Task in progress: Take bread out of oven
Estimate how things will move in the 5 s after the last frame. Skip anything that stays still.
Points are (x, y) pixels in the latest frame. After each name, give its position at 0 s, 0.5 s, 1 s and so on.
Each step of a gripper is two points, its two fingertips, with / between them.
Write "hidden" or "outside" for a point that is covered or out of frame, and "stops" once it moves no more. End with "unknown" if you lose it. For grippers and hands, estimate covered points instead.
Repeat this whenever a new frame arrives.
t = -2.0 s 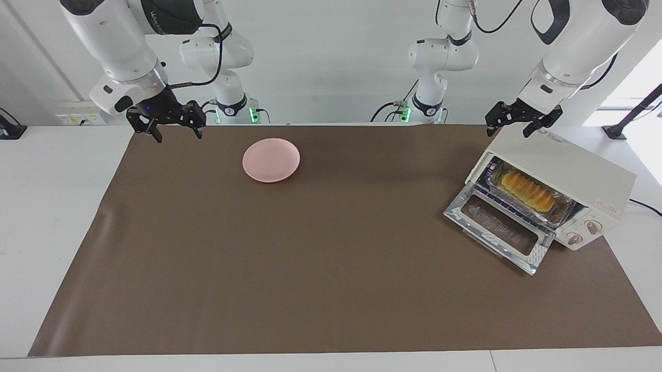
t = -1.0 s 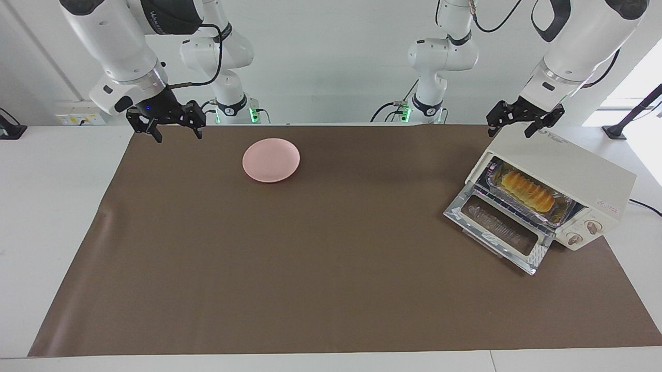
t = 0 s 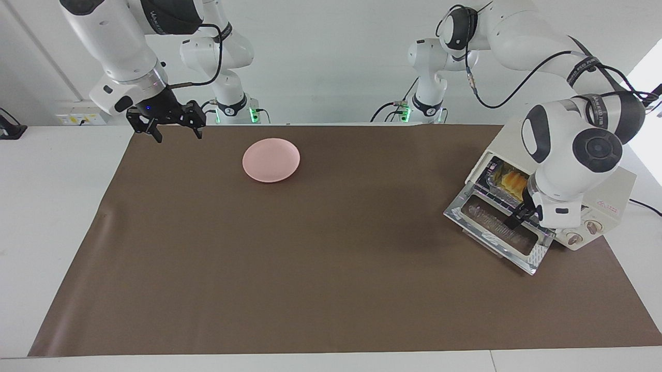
foil tray: (528, 193) (528, 193) (528, 193) (528, 193) (528, 197) (529, 204) (440, 228) (388, 226) (362, 221) (349, 218) (348, 218)
golden ridged bread: (528, 191) (528, 191) (528, 191) (528, 191) (527, 195) (524, 202) (437, 227) (386, 228) (364, 224) (353, 222) (353, 222)
robot's left gripper: (513, 221)/(536, 200) (506, 224)/(527, 202) (504, 219)/(525, 198) (498, 222)/(518, 202) (507, 213)/(512, 207) (506, 219)/(507, 218) (420, 230)/(421, 230) (364, 227)/(364, 227) (331, 215)/(332, 215) (328, 214)/(337, 214) (370, 219)/(401, 213)

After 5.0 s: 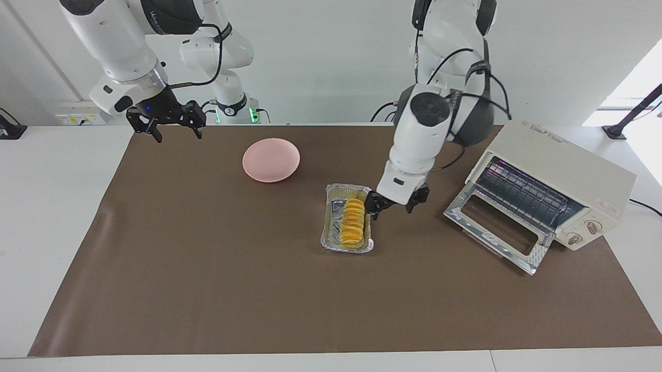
foil tray: (348, 218) (348, 218) (348, 218) (348, 218) (348, 218) (348, 218) (348, 218) (348, 218) (347, 218) (341, 221) (305, 234)
golden ridged bread: (353, 222) (353, 222) (353, 222) (353, 222) (353, 222) (353, 222) (353, 222) (353, 222) (353, 222) (347, 225) (312, 239)
robot's left gripper: (370, 219)/(401, 213) (484, 180)/(514, 170) (506, 130)/(536, 125) (502, 122)/(532, 119) (500, 127)/(531, 124) stops
robot's right gripper: (161, 139)/(198, 136) (161, 139)/(198, 136) (161, 139)/(198, 136) (161, 139)/(198, 136) (161, 139)/(198, 136) (172, 144)/(209, 135) (253, 170)/(285, 164) (306, 198)/(333, 196) (318, 207)/(337, 209) (327, 210)/(328, 210) (281, 223)/(282, 223)

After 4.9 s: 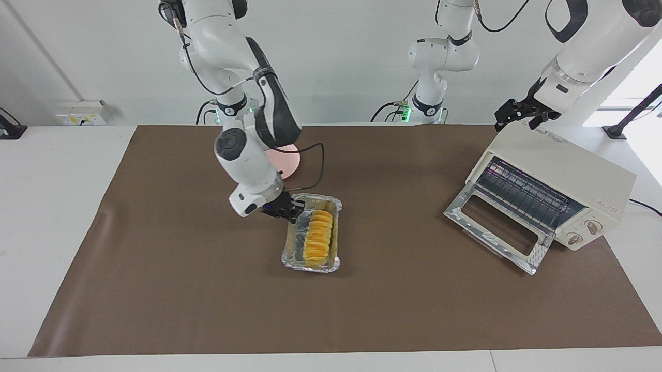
foil tray: (312, 233) (263, 239) (256, 236) stops
golden ridged bread: (319, 238) (270, 244) (263, 240) (262, 239) (262, 239) (262, 239) (262, 238) (260, 232) (261, 189) (263, 157) (265, 159)
robot's right gripper: (293, 221)/(293, 221) (240, 227)/(240, 227) (232, 225)/(239, 224) (237, 224)/(265, 219) (246, 230)/(274, 227) (252, 233)/(269, 231) (260, 233)/(262, 233) (257, 217)/(259, 217) (265, 163)/(267, 163) (259, 148)/(261, 148) (265, 155)/(267, 155)

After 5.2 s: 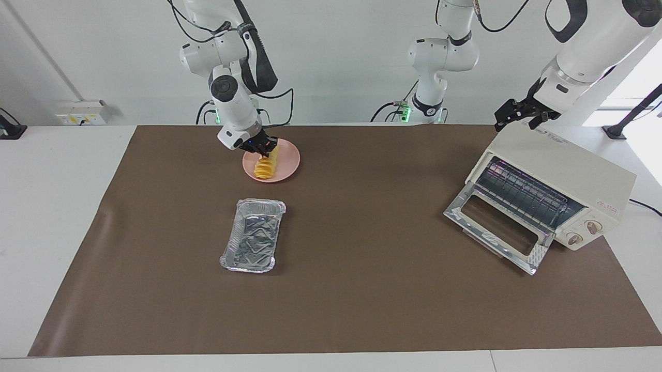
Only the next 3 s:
robot's right gripper: (265, 156)/(266, 155) (256, 157)/(275, 155) (222, 162)/(252, 158) (176, 141)/(212, 138) (164, 140)/(202, 137) (154, 140)/(192, 138) (154, 138)/(192, 138)

